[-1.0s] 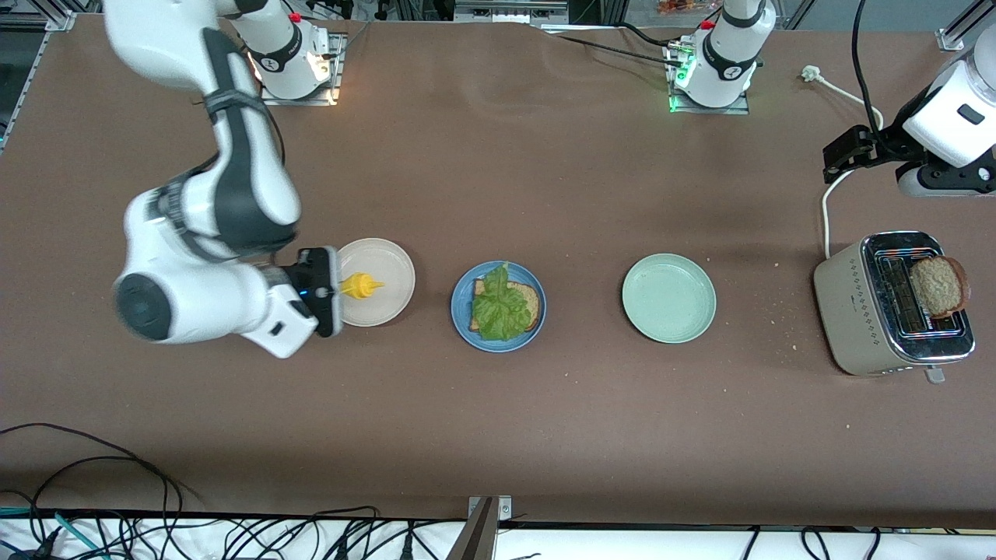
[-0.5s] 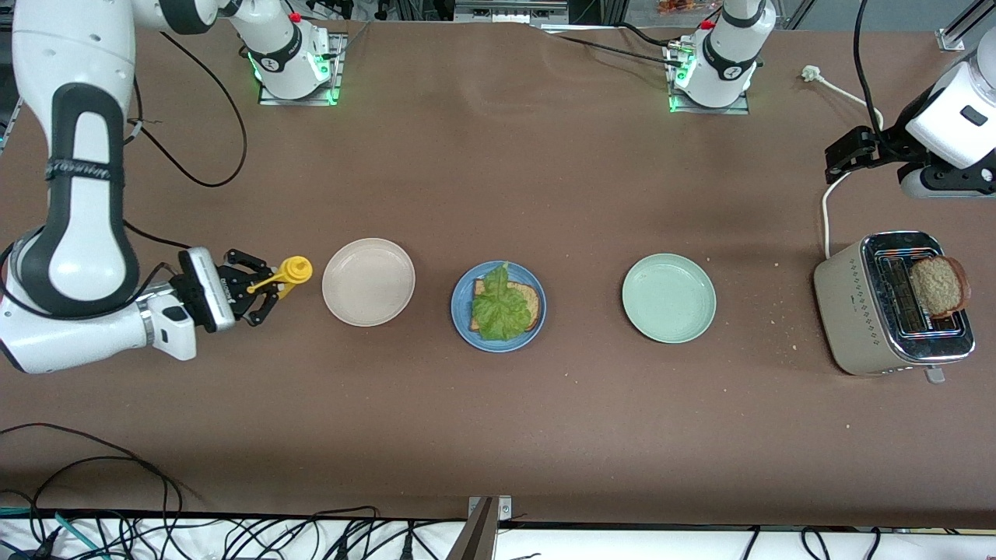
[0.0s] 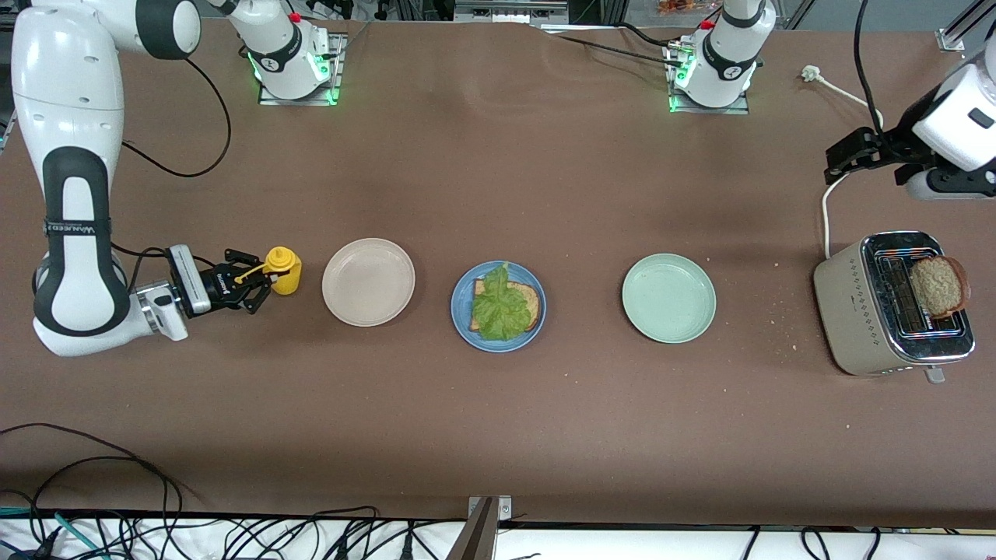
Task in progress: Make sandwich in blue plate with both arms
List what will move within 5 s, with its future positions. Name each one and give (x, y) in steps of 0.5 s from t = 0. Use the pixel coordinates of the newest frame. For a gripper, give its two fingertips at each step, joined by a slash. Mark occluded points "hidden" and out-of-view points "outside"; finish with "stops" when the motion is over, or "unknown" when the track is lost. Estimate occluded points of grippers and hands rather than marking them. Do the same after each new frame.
toasted bread slice: (938, 288) (938, 288) (938, 288) (938, 288) (938, 288) (938, 288) (940, 288) (952, 275) (957, 238) (887, 214) (757, 224)
robot's left gripper: (831, 178)/(895, 178) (842, 200)/(903, 200) (895, 236)/(951, 240) (928, 262)/(988, 268) (951, 260)/outside (934, 271)/(988, 278) (944, 275)/(963, 277) (963, 273)/(972, 274) outside (922, 191)/(927, 193) (774, 209)/(778, 210)
robot's right gripper: (289, 268)/(287, 265) (297, 267)/(296, 265) (293, 280)/(284, 254) (242, 299)/(234, 259) (197, 305)/(193, 260) (177, 302)/(175, 259) (159, 285)/(164, 247) (116, 248)/(145, 222) (69, 207)/(125, 204) (65, 209)/(125, 213) (66, 180)/(126, 184)

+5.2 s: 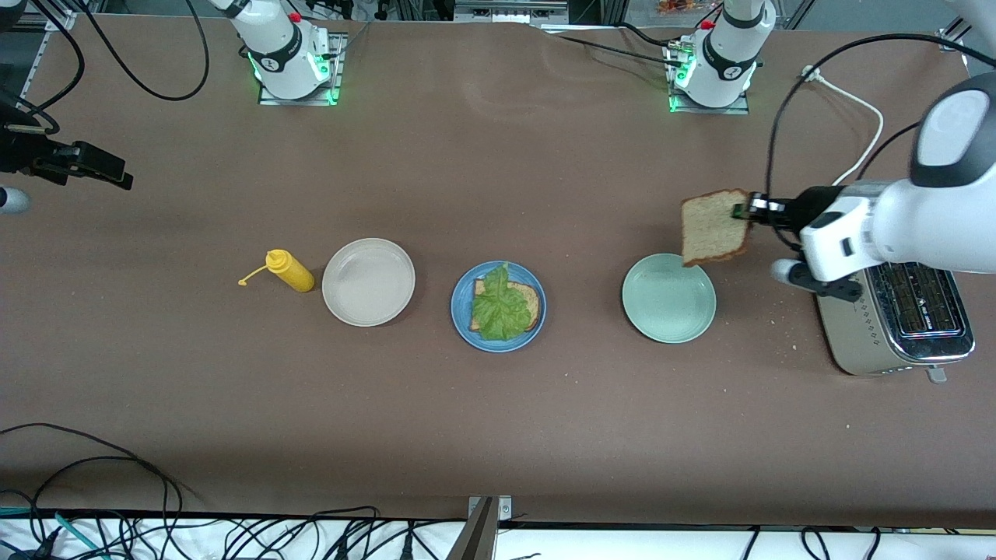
toasted bread slice: (714, 227) (592, 245) (496, 271) (486, 299) (487, 310) stops
robot's left gripper: (738, 210)/(743, 211) (608, 225)/(612, 226) (506, 255)/(510, 255) (496, 282)/(500, 282) (497, 294)/(502, 294) (493, 293)/(522, 297) (535, 286)/(572, 295) (608, 271)/(651, 286) (723, 207)/(774, 225) (792, 158)/(857, 172) (815, 152)/(885, 157)

